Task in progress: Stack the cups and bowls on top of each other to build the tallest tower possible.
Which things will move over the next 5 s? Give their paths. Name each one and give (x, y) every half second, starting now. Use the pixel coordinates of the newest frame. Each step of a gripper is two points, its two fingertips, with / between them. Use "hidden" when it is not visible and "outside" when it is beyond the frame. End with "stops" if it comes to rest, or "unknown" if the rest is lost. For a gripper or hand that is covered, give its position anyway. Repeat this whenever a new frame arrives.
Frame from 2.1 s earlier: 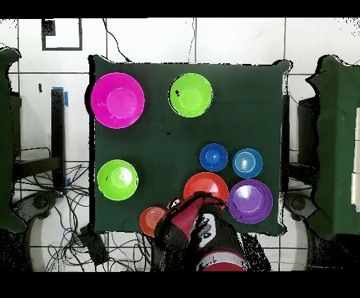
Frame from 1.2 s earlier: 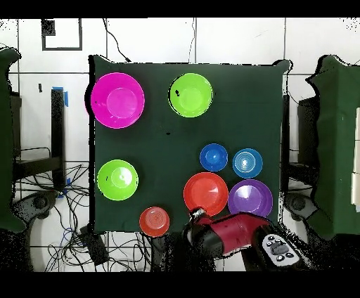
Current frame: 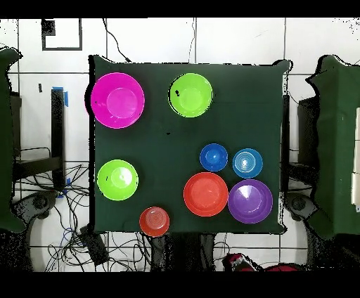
gripper: (236, 254)/(241, 264) (244, 261)/(251, 270) (253, 258)/(259, 267) (252, 245)/(255, 254) (252, 240)/(255, 249) (253, 238)/(257, 247) (258, 241)/(262, 250) (263, 243)/(266, 252) (266, 235)/(267, 244) (268, 233)/(270, 243) (271, 236)/(273, 246)

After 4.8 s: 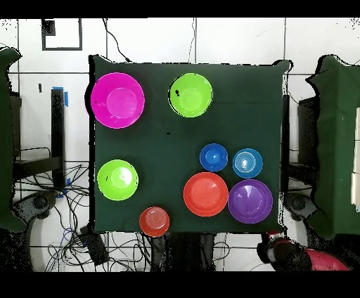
gripper: (271, 235)/(273, 245) (269, 234)/(271, 245) (266, 229)/(267, 240) (261, 226)/(263, 237) (252, 227)/(255, 237) (247, 228)/(250, 238) (245, 231)/(249, 240) (246, 231)/(250, 240) (261, 242)/(263, 253) (270, 246)/(271, 257) (270, 242)/(271, 253)

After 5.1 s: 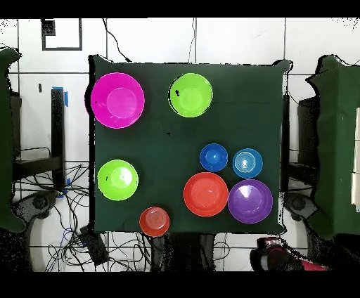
gripper: (269, 241)/(271, 252) (270, 238)/(271, 248) (264, 233)/(267, 244) (254, 225)/(257, 235) (255, 229)/(258, 239) (262, 232)/(265, 242) (277, 232)/(278, 243) (285, 232)/(285, 243) (287, 223)/(287, 234) (282, 214)/(282, 224) (275, 210)/(275, 220)

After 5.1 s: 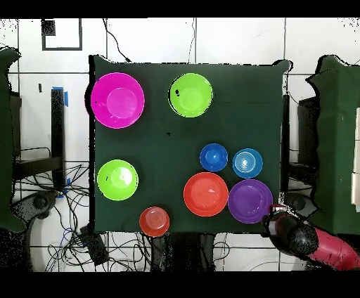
gripper: (274, 209)/(274, 220) (272, 206)/(272, 216) (268, 198)/(269, 208) (263, 195)/(264, 205) (259, 196)/(260, 206) (266, 194)/(267, 204) (269, 192)/(269, 202) (264, 183)/(264, 193) (262, 173)/(263, 184) (259, 171)/(259, 181) (251, 178)/(251, 188)

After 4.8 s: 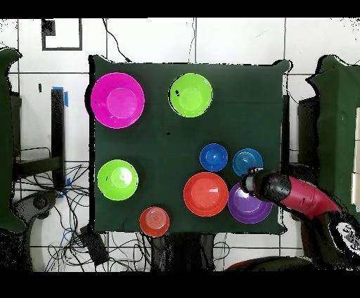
purple bowl: (250, 201) (250, 205) (249, 205) (249, 205) (249, 205) (249, 206) (247, 207) (248, 207) (251, 208) (257, 210) (261, 210)
light blue cup: (247, 163) (251, 167) (251, 168) (251, 167) (249, 169) (245, 173) (246, 174) (247, 173) (252, 173) (258, 175) (261, 175)
gripper: (254, 176)/(254, 186) (247, 178)/(248, 188) (245, 177)/(245, 187) (246, 177)/(246, 187) (245, 179)/(245, 189) (245, 180)/(245, 190) (247, 184)/(247, 186) (248, 184)/(248, 186) (253, 187)/(253, 187) (263, 191)/(263, 191) (265, 189)/(265, 189)

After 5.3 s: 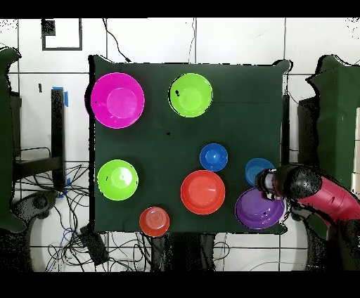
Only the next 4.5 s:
purple bowl: (260, 208) (259, 211) (262, 213) (268, 212) (272, 207) (275, 195) (266, 177) (249, 157) (235, 141) (238, 134)
light blue cup: (260, 173) (258, 174) (261, 176) (266, 175) (270, 169) (275, 158) (269, 141) (260, 124) (254, 114) (258, 110)
gripper: (265, 187)/(265, 187) (263, 188)/(263, 188) (265, 191)/(265, 191) (273, 190)/(273, 190) (277, 187)/(277, 187) (281, 175)/(281, 175) (278, 157)/(278, 157) (263, 137)/(263, 137) (254, 126)/(254, 126) (256, 121)/(256, 121)

